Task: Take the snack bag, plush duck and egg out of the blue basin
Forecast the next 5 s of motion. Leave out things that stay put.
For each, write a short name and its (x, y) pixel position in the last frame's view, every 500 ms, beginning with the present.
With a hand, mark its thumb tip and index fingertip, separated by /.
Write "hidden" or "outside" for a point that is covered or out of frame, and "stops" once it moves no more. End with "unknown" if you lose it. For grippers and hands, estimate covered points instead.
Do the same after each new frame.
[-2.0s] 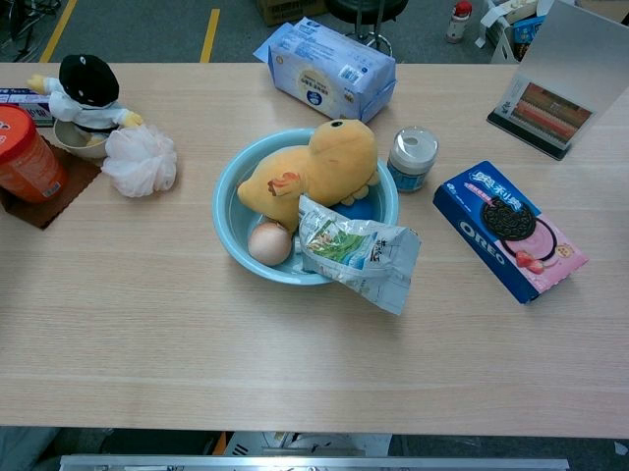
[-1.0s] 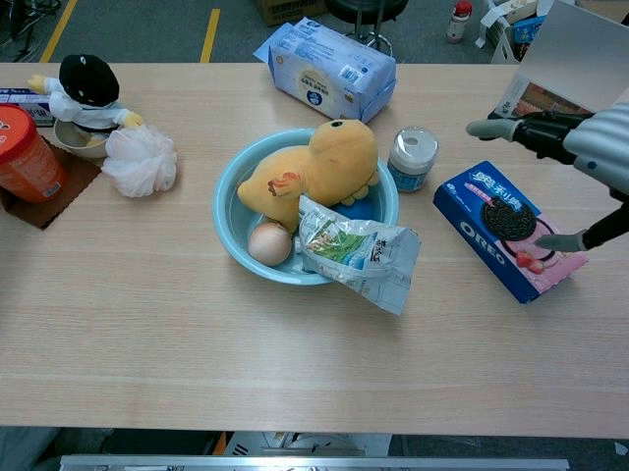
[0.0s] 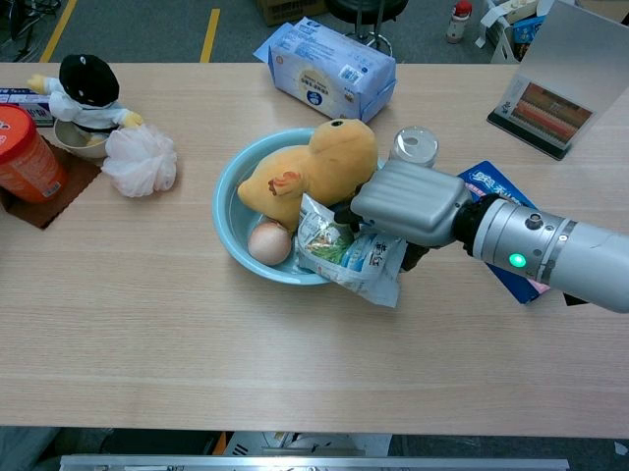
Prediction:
light blue snack bag: (351, 251) (371, 201) (438, 132) (534, 94) (523, 148) (520, 159) stops
yellow plush duck: (313, 173) (309, 153) (316, 158) (316, 158) (316, 158) (316, 158) (316, 159) (315, 162) (314, 74) (330, 33) (310, 65)
egg: (269, 243) (276, 225) (285, 232) (285, 232) (285, 232) (285, 232) (285, 232) (284, 228) (292, 232) (307, 236) (307, 236)
blue plastic basin: (306, 206) (309, 189) (312, 189) stops
five-fingered robot hand: (387, 268)/(339, 222) (398, 218)/(367, 177) (464, 152)/(442, 111) (550, 108)/(539, 72) (510, 125)/(462, 29) (431, 152)/(362, 62) (376, 169)/(318, 98) (365, 165)/(326, 113) (374, 80)/(343, 14) (383, 42)/(354, 0) (354, 69)/(332, 12)

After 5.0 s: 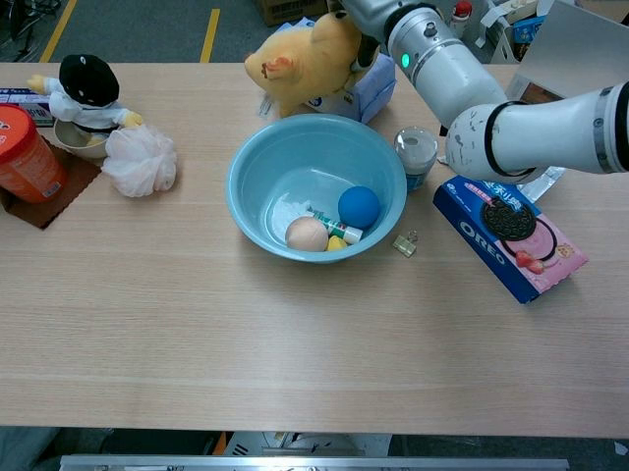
yellow plush duck: (310, 65) (298, 89) stops
egg: (307, 236) (307, 236) (307, 236) (307, 236) (307, 236) (307, 236) (307, 236) (311, 237) (316, 214) (362, 171) (442, 152)
five-fingered robot hand: (354, 69)/(332, 12) (338, 99)/(288, 24) (330, 150)/(273, 93) (333, 225)/(284, 184) (342, 242)/(293, 207) (333, 246)/(285, 213) (330, 248)/(284, 219) (331, 247)/(294, 223) (336, 227)/(300, 199) (382, 188)/(346, 150) (461, 171)/(426, 130)

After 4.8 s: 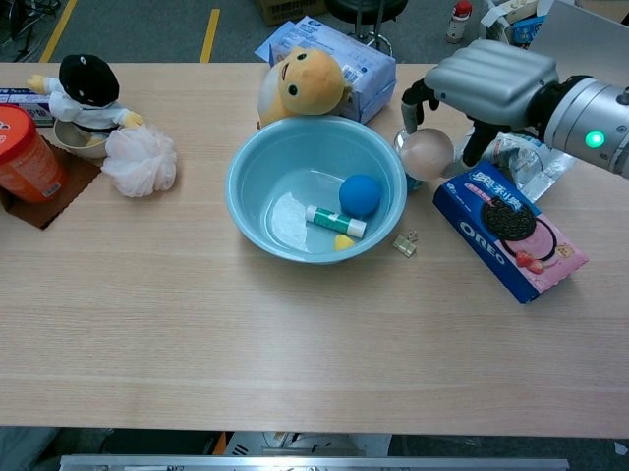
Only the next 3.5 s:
egg: (427, 154) (464, 149) (488, 144) (479, 139) (426, 136) (404, 109) (412, 107) (403, 113)
five-fingered robot hand: (447, 173)/(410, 132) (482, 168)/(450, 127) (503, 162)/(476, 123) (502, 157)/(474, 116) (493, 159)/(444, 101) (465, 153)/(418, 86) (520, 135)/(478, 50) outside

